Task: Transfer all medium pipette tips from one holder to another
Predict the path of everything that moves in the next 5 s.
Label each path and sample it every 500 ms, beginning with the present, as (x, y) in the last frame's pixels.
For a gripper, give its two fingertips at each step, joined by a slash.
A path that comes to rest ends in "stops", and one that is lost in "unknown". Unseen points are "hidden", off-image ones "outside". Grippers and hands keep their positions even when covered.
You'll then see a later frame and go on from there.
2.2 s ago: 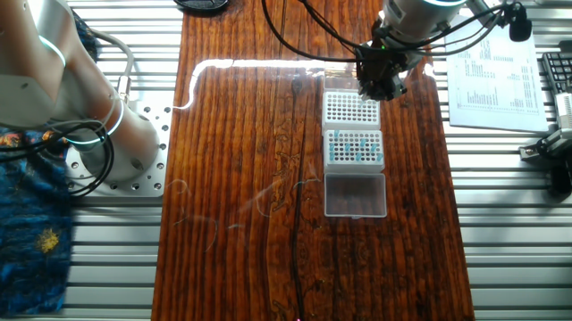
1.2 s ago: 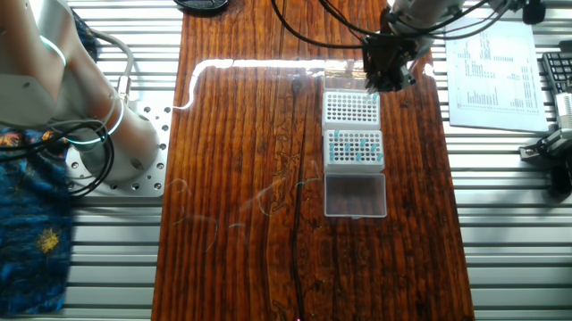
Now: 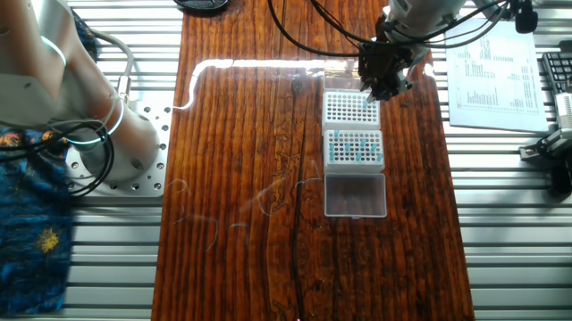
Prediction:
gripper: (365, 93)/(369, 98) (365, 93)/(369, 98) (365, 93)/(369, 98) (365, 93)/(369, 98) (365, 93)/(369, 98) (377, 122)/(377, 122) (373, 140)/(379, 148) (373, 139)/(378, 147) (384, 144)/(389, 152) (389, 153)/(390, 155) (385, 152)/(389, 158)

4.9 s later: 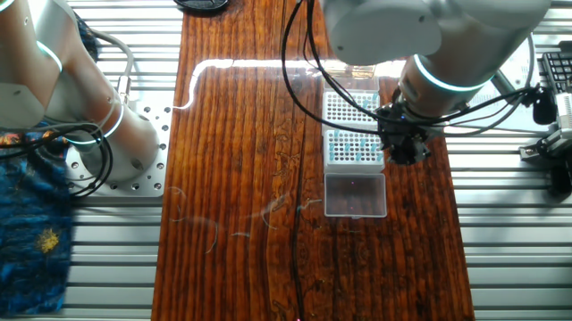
blue pipette tip: (379, 158) (379, 158) (379, 158) (379, 158) (379, 158) (382, 154) (385, 137) (387, 116) (372, 109) (352, 105) (345, 104)
gripper: (386, 151)/(390, 157) (380, 152)/(386, 160) (379, 154)/(384, 161) (380, 156)/(382, 159) (382, 155)/(383, 157) (386, 147)/(387, 149) (395, 126)/(397, 127) (393, 109)/(394, 111) (370, 100)/(371, 102) (351, 98)/(351, 100) (348, 97)/(348, 99)

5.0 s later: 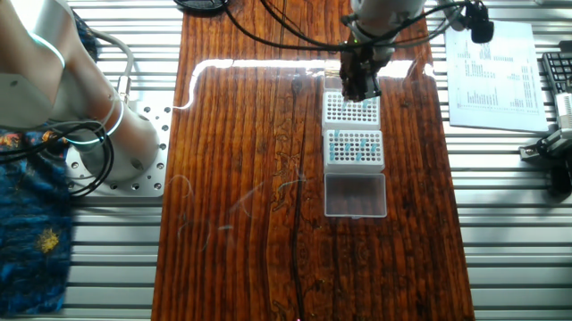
blue pipette tip: (345, 104) (343, 106) (341, 108) (340, 109) (339, 110) (339, 111) (338, 111) (338, 111) (334, 117) stops
gripper: (348, 97)/(348, 99) (343, 98)/(344, 100) (343, 99)/(344, 101) (342, 102)/(343, 104) (342, 102)/(343, 104) (342, 102)/(343, 104) (342, 102)/(342, 104) (342, 102)/(343, 104) (341, 99)/(344, 108) (346, 107)/(350, 116) (367, 124)/(371, 132)

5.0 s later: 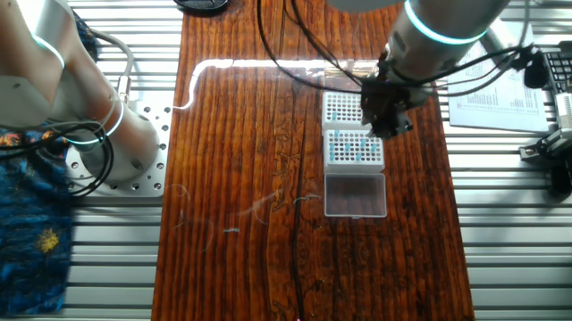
gripper: (365, 130)/(370, 139) (366, 136)/(371, 145) (374, 139)/(379, 147) (379, 141)/(383, 149) (381, 142)/(385, 151) (382, 145)/(384, 149) (379, 139)/(384, 148) (374, 142)/(378, 150) (374, 142)/(377, 150) (376, 146)/(377, 148) (378, 141)/(380, 143)

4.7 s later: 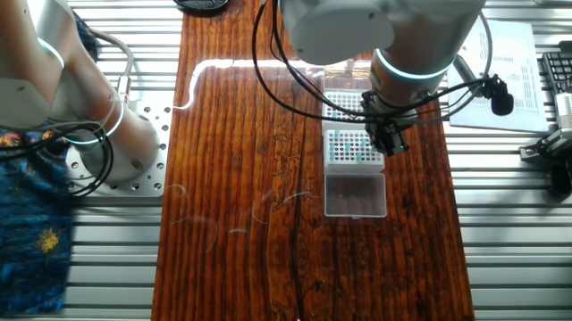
blue pipette tip: (373, 149) (376, 144) (374, 131) (371, 116) (366, 101) (357, 89) (355, 94) (353, 96) (352, 98) (350, 100) (351, 103)
gripper: (376, 146)/(377, 148) (378, 141)/(380, 143) (381, 129)/(382, 131) (379, 114)/(381, 116) (369, 93)/(370, 95) (363, 79)/(364, 82) (359, 86)/(359, 88) (354, 92)/(355, 94) (354, 92)/(355, 94) (355, 92)/(356, 94) (356, 100)/(357, 102)

